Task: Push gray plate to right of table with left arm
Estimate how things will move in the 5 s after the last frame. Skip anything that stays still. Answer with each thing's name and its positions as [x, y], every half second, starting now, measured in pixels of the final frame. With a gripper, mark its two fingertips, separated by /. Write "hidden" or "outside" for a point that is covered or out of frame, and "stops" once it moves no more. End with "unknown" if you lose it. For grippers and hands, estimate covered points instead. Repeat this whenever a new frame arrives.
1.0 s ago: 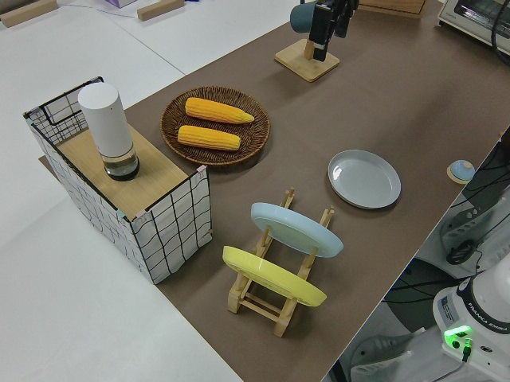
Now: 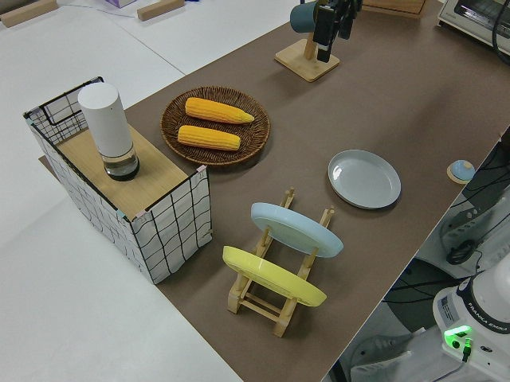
gray plate: [364, 179] [364, 179] [364, 179] [364, 179] [364, 179] [364, 178] [363, 175] [364, 172] [366, 169] [373, 158] [391, 132]
black robot gripper: [323, 61]/[344, 38] [324, 99]/[345, 75] [326, 137]/[345, 112] [329, 173]/[347, 147] [339, 200]/[355, 174] [345, 208]/[356, 189] [348, 202]/[351, 196] [351, 199]/[354, 192] [353, 195]/[356, 189] [362, 183]/[365, 177] [383, 155]/[387, 149]

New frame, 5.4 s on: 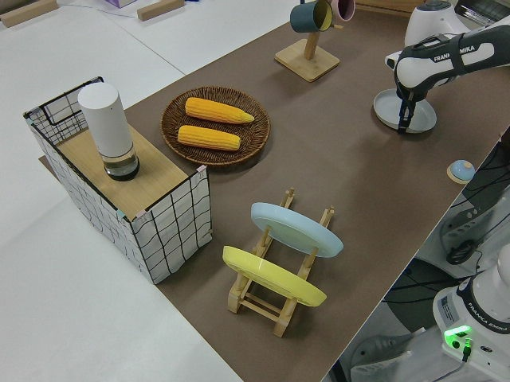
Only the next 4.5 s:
gray plate: [405, 111] [421, 94] [431, 87] [440, 81] [445, 78] stops
black robot gripper: [401, 133]/[404, 127] [422, 114]/[424, 109] [433, 106]/[438, 100] [444, 100]/[452, 90] [449, 94]/[458, 83] [448, 90]/[457, 77] [442, 73]/[451, 58] [427, 39]/[438, 23] [401, 35]/[417, 17] [377, 30]/[397, 10]

